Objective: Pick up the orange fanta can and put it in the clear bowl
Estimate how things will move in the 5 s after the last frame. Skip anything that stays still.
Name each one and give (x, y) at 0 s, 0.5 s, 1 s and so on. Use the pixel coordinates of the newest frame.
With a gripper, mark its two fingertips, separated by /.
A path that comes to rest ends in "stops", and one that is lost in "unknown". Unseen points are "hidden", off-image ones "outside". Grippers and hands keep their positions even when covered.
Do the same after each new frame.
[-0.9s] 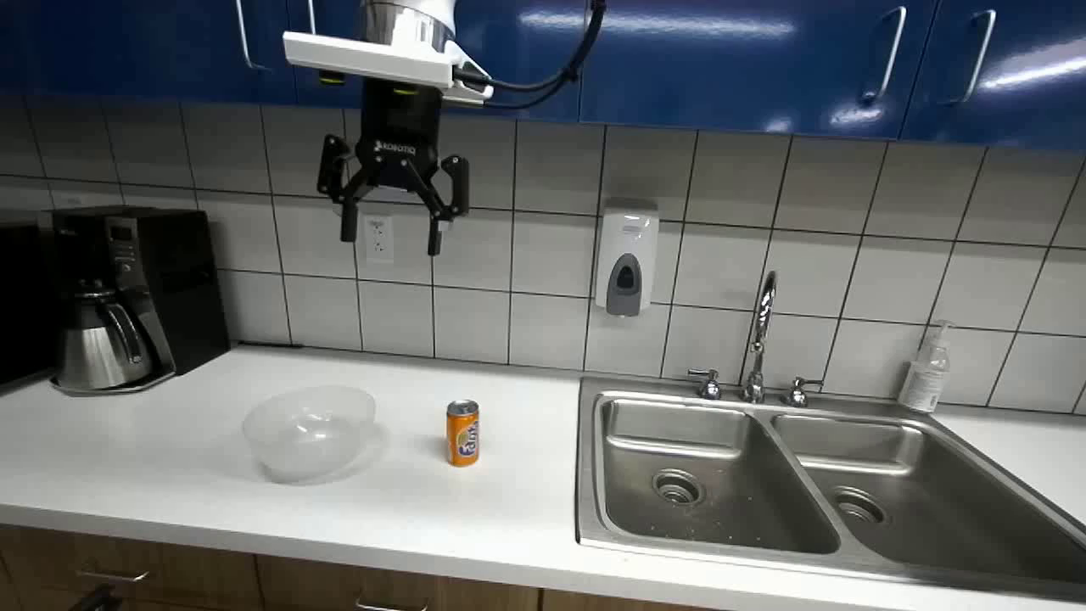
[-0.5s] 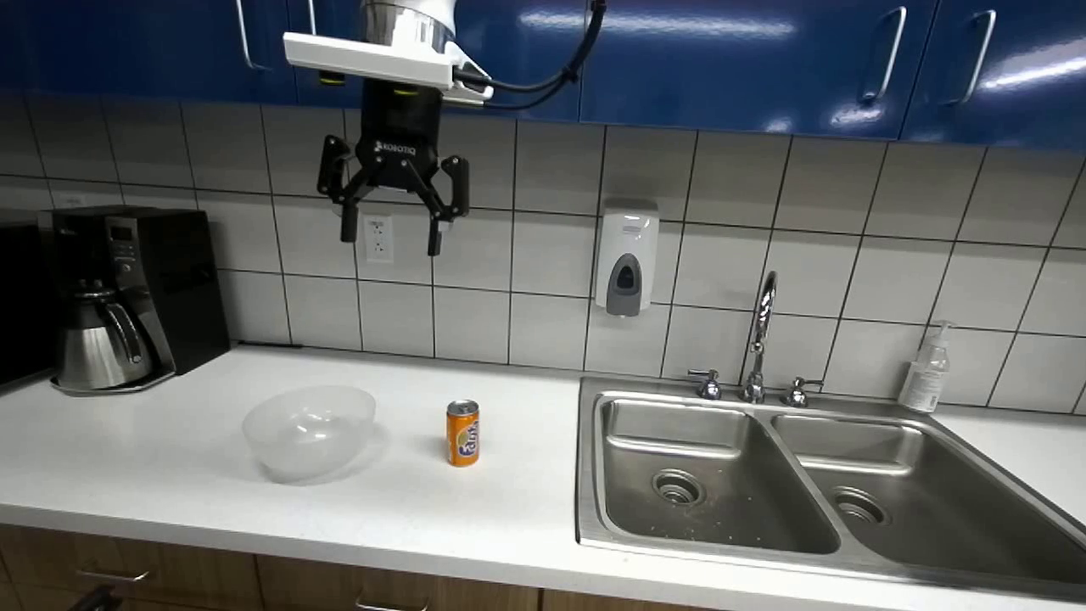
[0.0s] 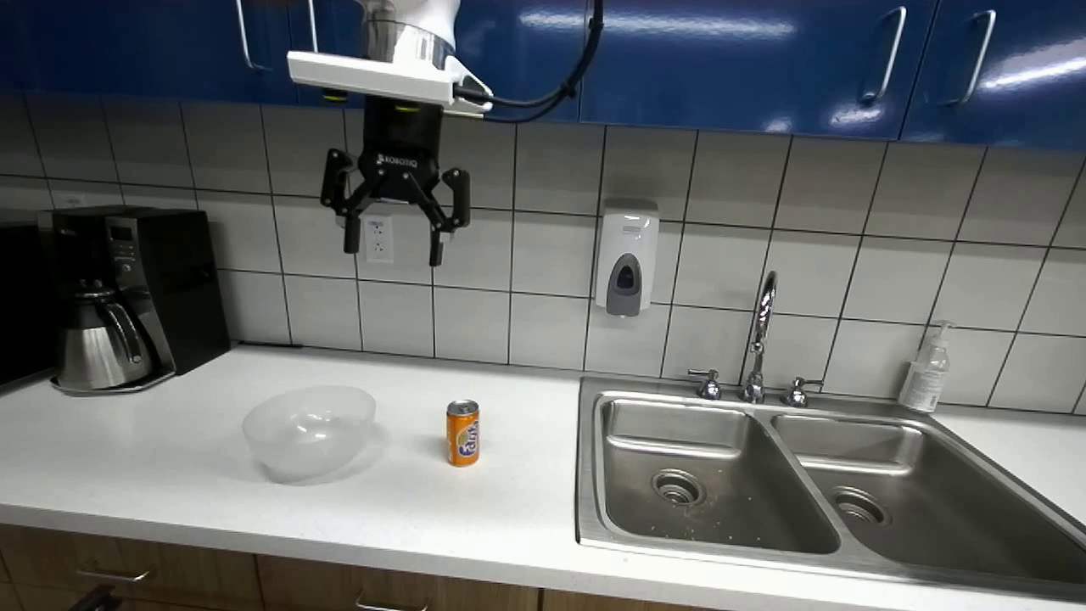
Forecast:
gripper: (435, 265)/(357, 254) (445, 314)/(371, 306) (465, 347)/(396, 341) (488, 358)/(427, 356) (504, 374)/(449, 374) (504, 390)/(452, 390) (494, 404)/(445, 403) (490, 412)/(442, 411) (489, 421)/(441, 420) (481, 427)/(449, 426) (484, 422)/(452, 421)

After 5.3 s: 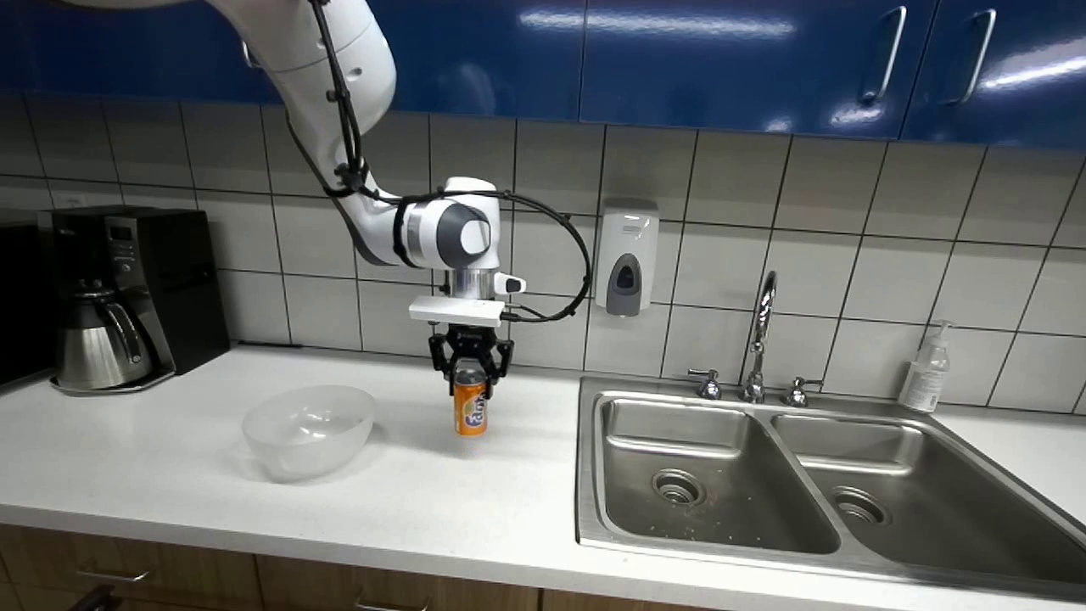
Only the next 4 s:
orange Fanta can: (470, 404) (446, 374) (397, 371) (361, 382) (330, 397) (320, 417) (317, 427) stops
gripper: (488, 399)/(456, 396) (467, 366)/(432, 363) (417, 365)/(381, 363) (372, 366)/(335, 365) (349, 386)/(310, 388) (339, 408)/(300, 412) (339, 416)/(300, 422) (351, 407)/(293, 416) (379, 372)/(321, 379)

